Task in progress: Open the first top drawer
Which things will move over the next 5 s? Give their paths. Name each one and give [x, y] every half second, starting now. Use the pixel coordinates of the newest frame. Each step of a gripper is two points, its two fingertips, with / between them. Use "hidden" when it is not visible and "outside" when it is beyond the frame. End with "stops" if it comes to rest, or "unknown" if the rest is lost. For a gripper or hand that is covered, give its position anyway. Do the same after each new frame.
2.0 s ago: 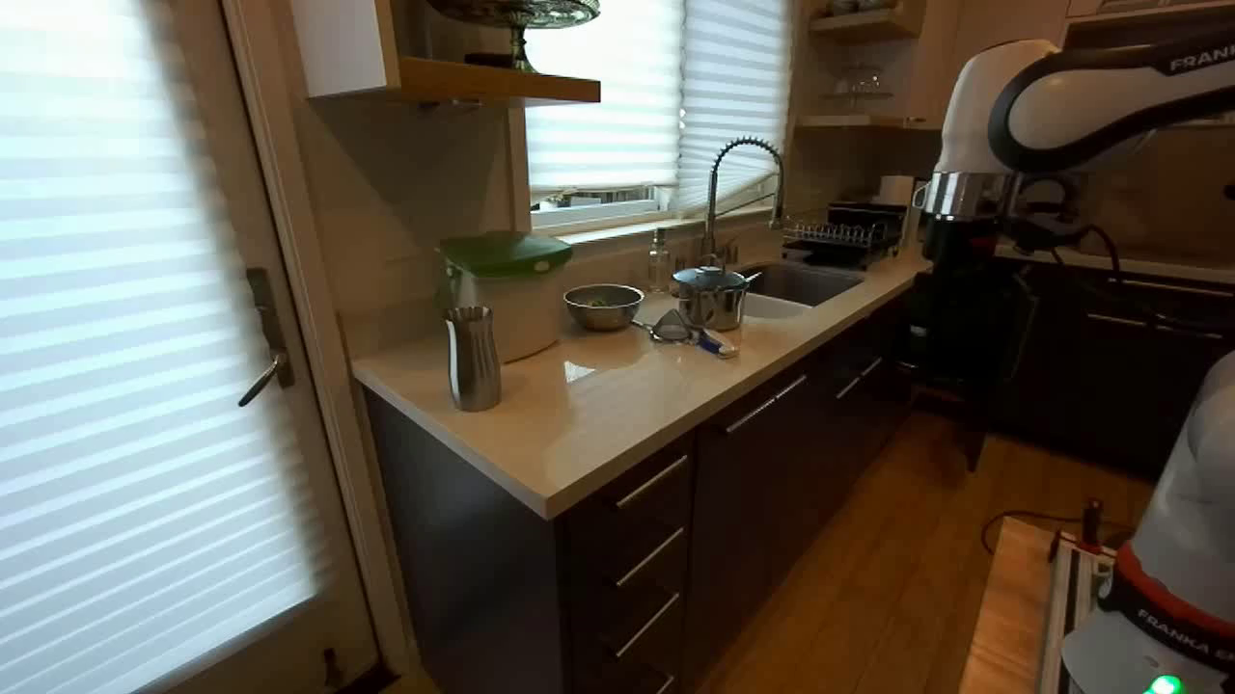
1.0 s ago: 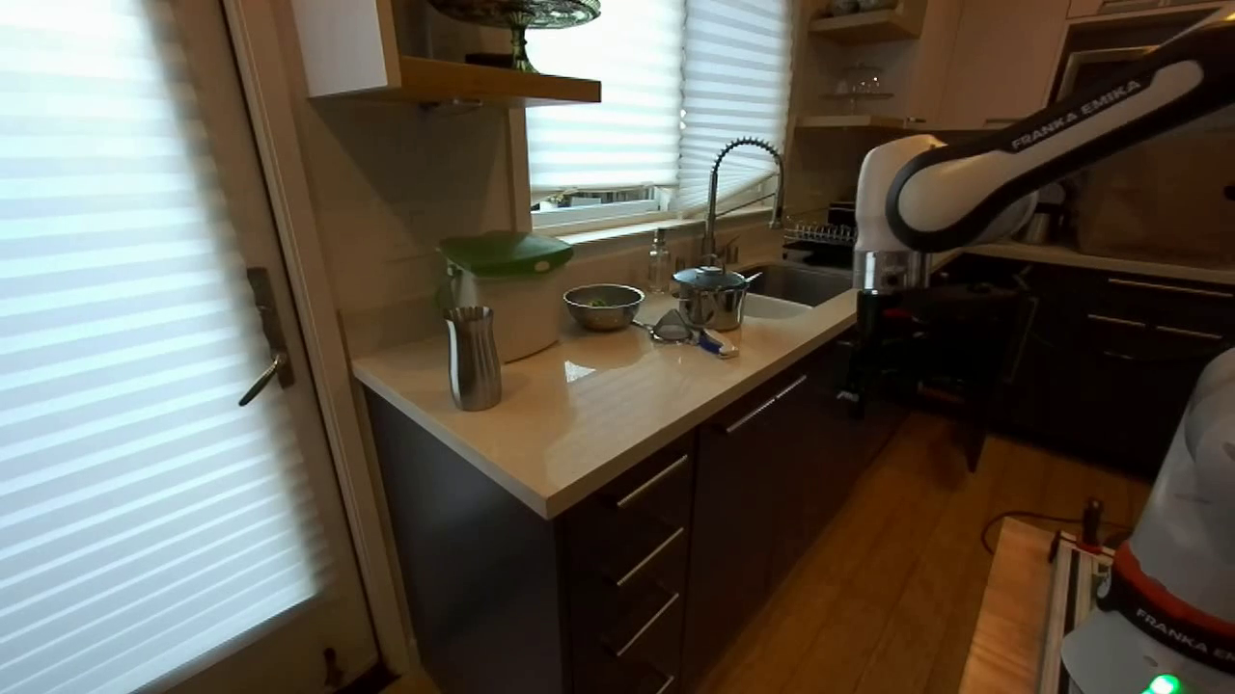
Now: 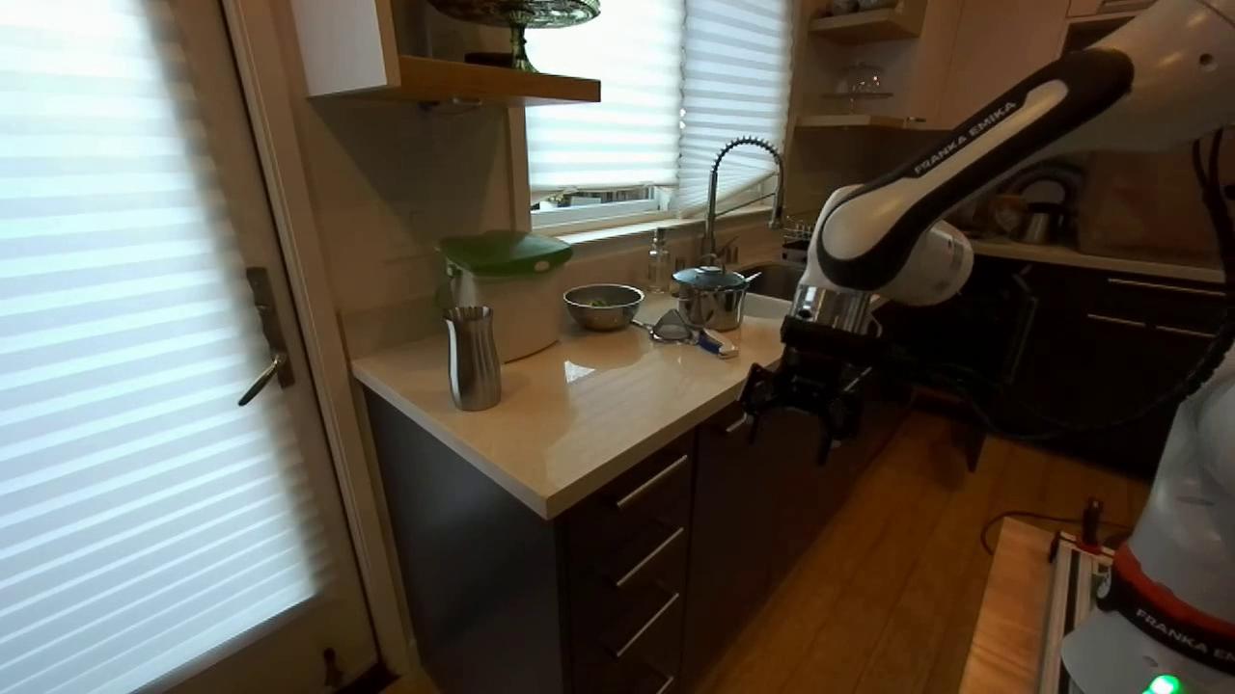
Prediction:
gripper: [818, 463]/[754, 445] [790, 518]/[735, 491] [764, 497]/[714, 465] [752, 499]/[707, 462] [733, 508]/[690, 469] [700, 502]/[660, 462] [688, 504]/[648, 466] [693, 513]/[651, 476] [721, 542]/[675, 507] [698, 533]/[653, 498] [697, 520]/[656, 483]

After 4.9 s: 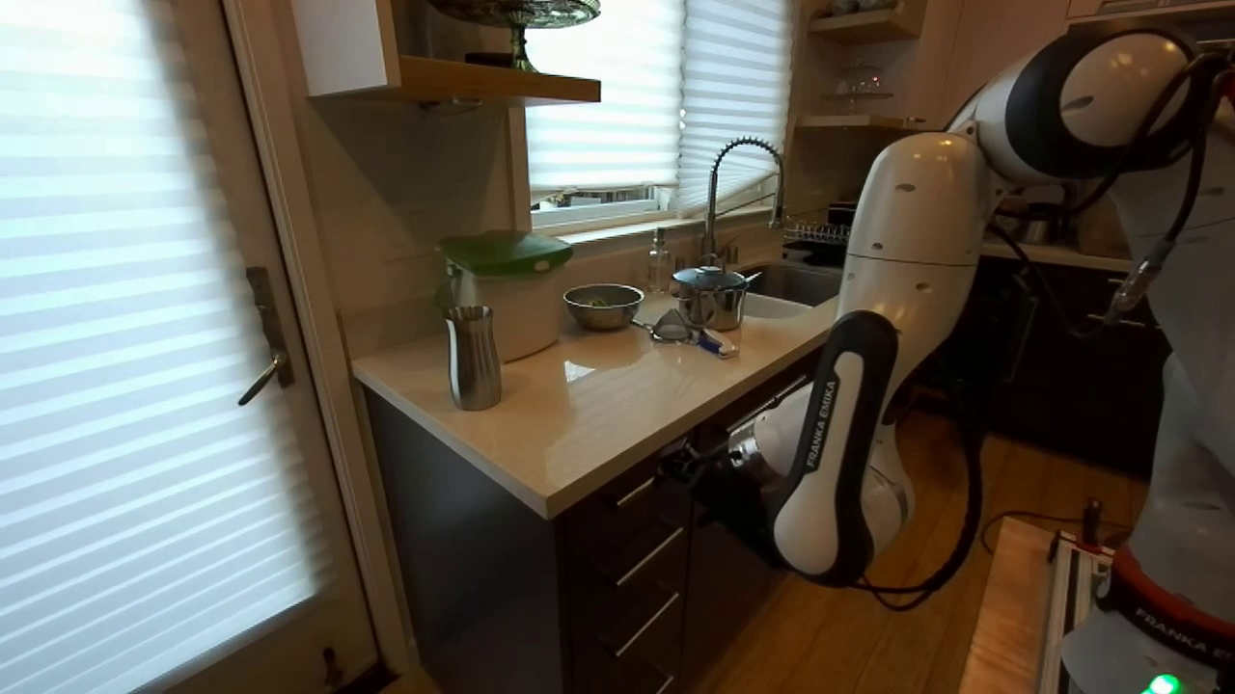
dark wooden drawer with metal handle: [631, 509] [631, 509] [631, 509] [633, 511] [635, 513] [638, 518] [652, 530] [655, 533] [668, 540] [672, 541] [677, 543]
gripper: [697, 521]/[655, 484] [695, 509]/[656, 472] [683, 517]/[644, 480] [685, 523]/[646, 484] [689, 529]/[650, 487] [700, 537]/[662, 491] [743, 573]/[698, 526] [768, 548]/[729, 503] [797, 559]/[754, 512] [824, 556]/[771, 515] [817, 556]/[763, 516]

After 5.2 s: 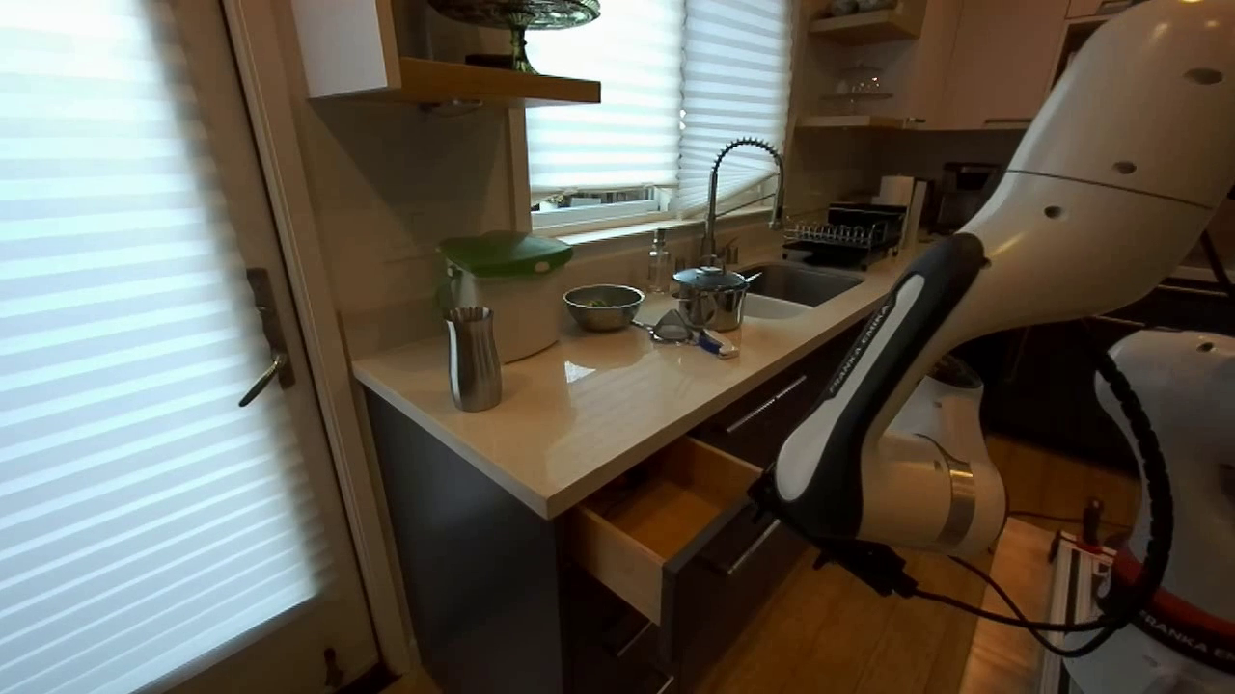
dark wooden drawer with metal handle: [679, 544] [679, 544] [679, 544] [683, 545] [688, 547] [683, 545] [678, 542] [685, 547] [699, 553] [709, 557] [719, 561]
gripper: [814, 563]/[757, 522] [819, 531]/[762, 486] [792, 480]/[743, 437] [801, 536]/[748, 501] [804, 544]/[749, 512] [803, 515]/[750, 482] [798, 509]/[745, 474] [822, 521]/[766, 491] [831, 519]/[775, 490] [849, 506]/[792, 479] [914, 438]/[851, 422]

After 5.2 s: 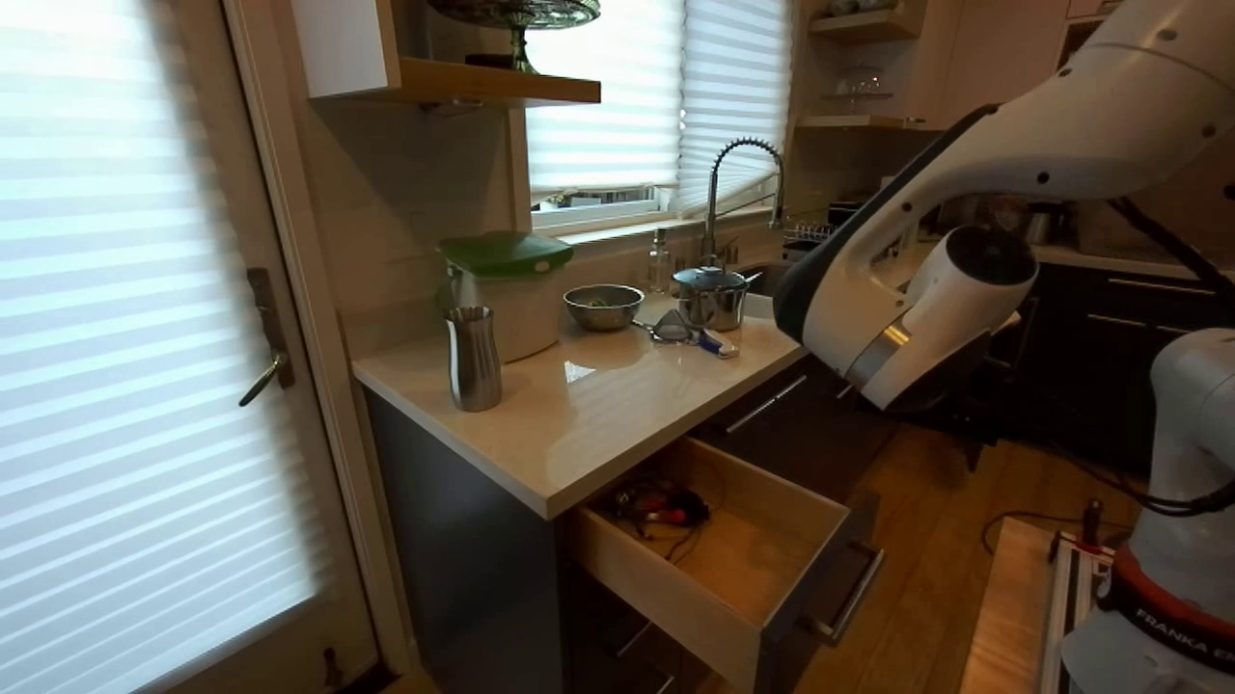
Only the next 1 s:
gripper: [919, 395]/[855, 380] [899, 364]/[839, 347] [869, 379]/[812, 373]

